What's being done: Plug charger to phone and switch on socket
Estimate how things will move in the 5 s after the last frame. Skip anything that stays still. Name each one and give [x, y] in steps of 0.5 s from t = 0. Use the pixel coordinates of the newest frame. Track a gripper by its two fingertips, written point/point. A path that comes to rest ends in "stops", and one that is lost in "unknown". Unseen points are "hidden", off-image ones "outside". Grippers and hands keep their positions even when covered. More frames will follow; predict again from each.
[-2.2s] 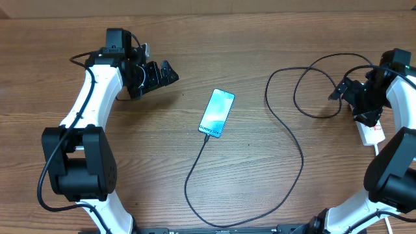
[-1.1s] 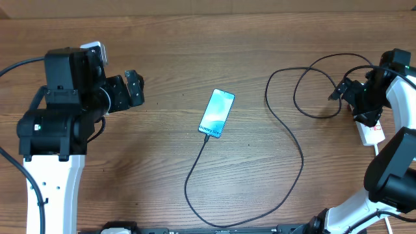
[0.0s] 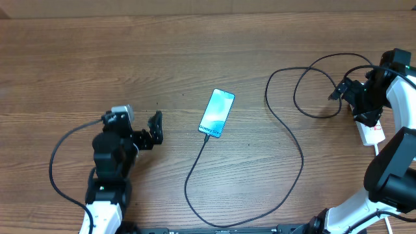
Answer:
robot's left gripper: [128, 117]/[158, 115] [130, 134]/[159, 133] [128, 140]/[158, 139] [116, 139]/[149, 138] stops
robot's right gripper: [330, 99]/[355, 118] [330, 99]/[355, 118] [330, 99]/[355, 118] [330, 99]/[355, 118] [330, 99]/[355, 118] [330, 99]/[355, 118] [328, 98]/[353, 117] [318, 86]/[347, 101] [306, 85]/[336, 94] [278, 116]/[304, 119] [276, 124]/[302, 125]

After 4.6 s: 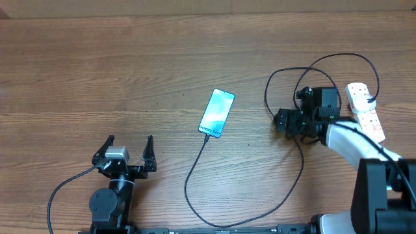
robot's right gripper: [276, 120]/[303, 122] [275, 124]/[302, 125] [275, 145]/[301, 143] [276, 148]/[304, 145] [277, 148]/[305, 144] [283, 138]/[312, 133] [288, 136]/[319, 128] stops

